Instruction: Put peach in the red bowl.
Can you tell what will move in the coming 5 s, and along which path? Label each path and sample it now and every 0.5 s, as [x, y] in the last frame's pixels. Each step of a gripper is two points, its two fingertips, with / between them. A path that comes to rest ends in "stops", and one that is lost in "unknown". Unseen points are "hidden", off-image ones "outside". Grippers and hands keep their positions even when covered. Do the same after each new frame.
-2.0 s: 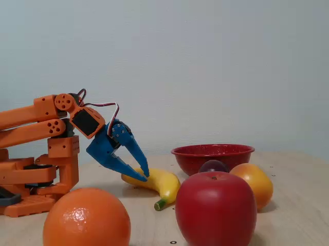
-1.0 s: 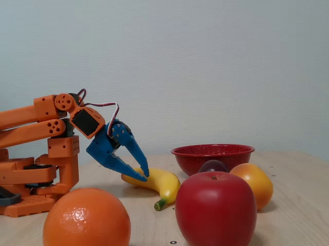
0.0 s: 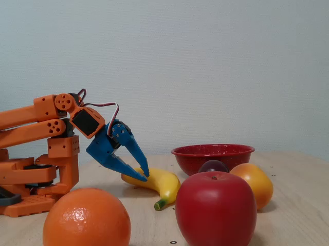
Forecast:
gripper: [139, 199]/[139, 199] [139, 199]/[139, 199] [139, 199]/[139, 199] [134, 183]/[134, 183] [133, 148]/[133, 148] [150, 123]/[150, 123] [178, 133]/[195, 129] [189, 154]/[238, 151] [204, 173]/[262, 170] [207, 181]/[267, 180] [214, 195]/[274, 193]

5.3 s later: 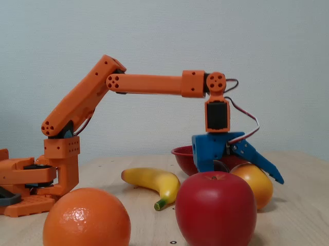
yellow-orange peach: [250, 188] [250, 188] [250, 188] [250, 188] [249, 187] [248, 187] [250, 187] [243, 183] [236, 177] [227, 156] [218, 123]
gripper: [217, 200]/[277, 196] [221, 202]/[281, 196] [222, 203]/[281, 197] [222, 204]/[278, 198] [224, 205]/[276, 199] [225, 207]/[272, 201] [227, 206]/[271, 199] [228, 206]/[270, 199] [216, 202]/[259, 197] [211, 169]/[253, 159] [202, 122]/[242, 102]

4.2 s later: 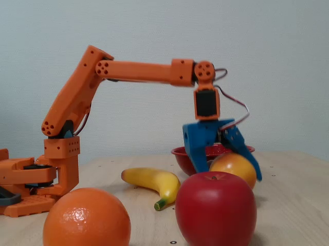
yellow-orange peach: [232, 175] [223, 143] [214, 110] [202, 96] [196, 109] [200, 142] [204, 156] [206, 156] [209, 157] stops
gripper: [212, 193]/[255, 187] [210, 150]/[251, 136] [201, 121]/[240, 102] [192, 110]/[218, 93] [189, 132]/[213, 120] [190, 169]/[211, 162] [191, 168]/[216, 159] [205, 90]/[205, 90] [174, 70]/[174, 70] [140, 131]/[140, 131] [137, 189]/[137, 189]

